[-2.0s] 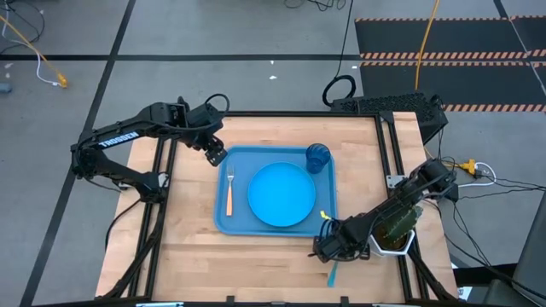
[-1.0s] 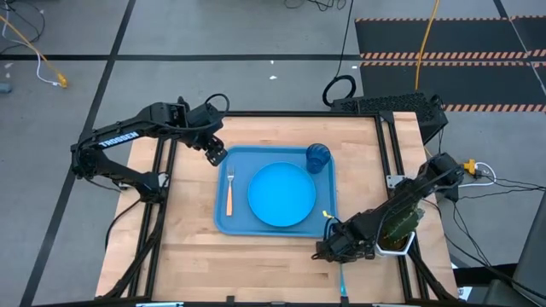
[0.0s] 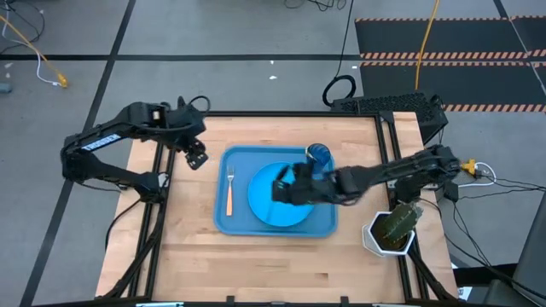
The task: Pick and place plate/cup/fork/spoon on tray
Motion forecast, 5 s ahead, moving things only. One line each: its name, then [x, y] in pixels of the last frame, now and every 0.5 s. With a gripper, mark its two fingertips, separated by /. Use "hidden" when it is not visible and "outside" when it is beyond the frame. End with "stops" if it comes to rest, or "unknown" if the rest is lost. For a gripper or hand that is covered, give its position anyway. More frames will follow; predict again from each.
teal-handled spoon: [273, 193] [243, 190] [244, 190] [244, 190] [243, 188] [241, 189] [238, 193] stops
robot's left gripper: [196, 143]/[203, 152] [180, 143]/[188, 152] [180, 152]/[188, 158] [180, 164]/[189, 169] [180, 164]/[189, 170] [181, 164]/[189, 170] [180, 165]/[189, 171] [180, 166]/[188, 172] [180, 166]/[188, 172] [180, 166]/[188, 172] [185, 168]/[190, 178]
robot's right gripper: [275, 194]/[275, 194] [242, 188]/[242, 188] [243, 192]/[243, 192] [241, 189]/[241, 189] [239, 186]/[239, 186] [239, 182]/[239, 182] [238, 190]/[238, 190] [238, 190]/[238, 190] [237, 189]/[239, 189] [235, 190]/[240, 190] [231, 178]/[235, 177]

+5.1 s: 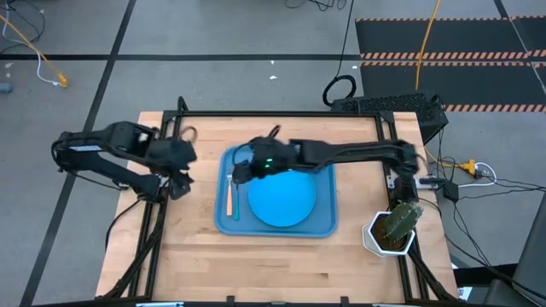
robot's left gripper: [189, 169]/[193, 181] [216, 180]/[216, 193] [219, 176]/[220, 188] [221, 178]/[229, 184] [228, 188]/[239, 190] [230, 190]/[241, 192] [232, 185]/[238, 186] stops
robot's right gripper: [235, 173]/[239, 172] [269, 164]/[272, 161] [284, 156]/[287, 152] [292, 124]/[295, 120] [332, 122]/[333, 116] [346, 126]/[346, 120] [344, 125]/[344, 120] [343, 127]/[343, 121] stops

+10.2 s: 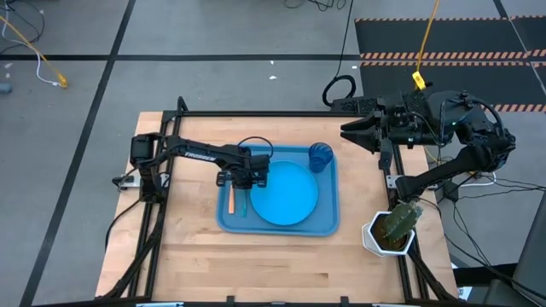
robot's left gripper: [245, 187]/[246, 187] [244, 184]/[245, 184] [244, 184]/[244, 184] [243, 185]/[245, 185] [243, 186]/[245, 186] [248, 167]/[250, 168] [241, 161]/[243, 161] [240, 160]/[243, 161] [222, 147]/[224, 149] [210, 146]/[212, 148] [212, 138]/[214, 139]
robot's right gripper: [342, 134]/[342, 129] [343, 134]/[343, 129] [343, 134]/[343, 129] [343, 134]/[343, 128] [343, 135]/[343, 129] [350, 130]/[352, 125] [351, 130]/[354, 126] [364, 152]/[368, 149] [351, 160]/[356, 157] [358, 171]/[363, 168] [365, 195]/[370, 195]

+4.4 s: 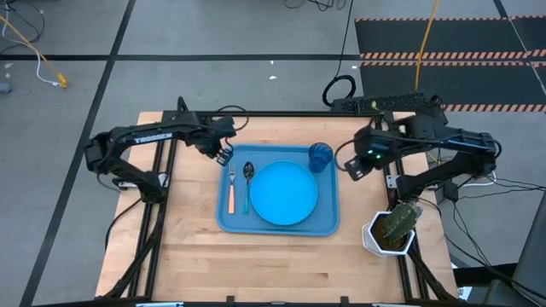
cactus in white pot: [391, 231] [391, 231] [391, 231] [392, 241] [393, 248] stops
robot's left gripper: [211, 149]/[213, 151] [213, 139]/[215, 140] [211, 138]/[213, 139] [212, 138]/[213, 139] [213, 140]/[215, 141] [201, 130]/[203, 131] [208, 136]/[209, 138] [213, 130]/[221, 137] [221, 134]/[231, 138] [225, 132]/[235, 137] [229, 139]/[238, 145]
robot's right gripper: [355, 167]/[359, 164] [368, 193]/[373, 192] [369, 211]/[374, 210] [376, 222]/[381, 221] [379, 231]/[385, 229] [373, 219]/[379, 219] [356, 201]/[361, 201] [359, 200]/[363, 200] [358, 205]/[362, 206] stops

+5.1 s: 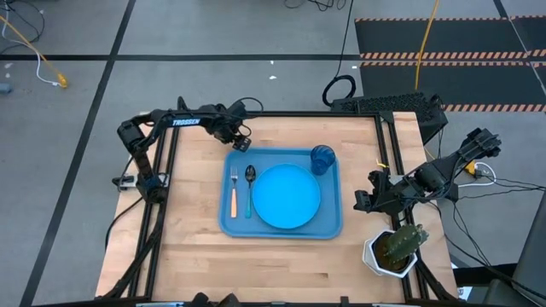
robot's left gripper: [230, 141]/[239, 146] [222, 143]/[231, 150] [214, 131]/[225, 136] [214, 129]/[225, 132] [215, 135]/[225, 138] [208, 139]/[218, 143] [202, 141]/[213, 146] [200, 141]/[211, 147] [196, 142]/[207, 148] [191, 146]/[202, 152] [226, 144]/[229, 150]
robot's right gripper: [354, 207]/[358, 208] [354, 207]/[358, 208] [364, 201]/[368, 202] [355, 205]/[360, 204] [356, 201]/[360, 200] [354, 198]/[354, 198] [345, 207]/[345, 207] [339, 208]/[339, 208] [344, 207]/[344, 207] [347, 202]/[347, 202] [329, 201]/[329, 201]

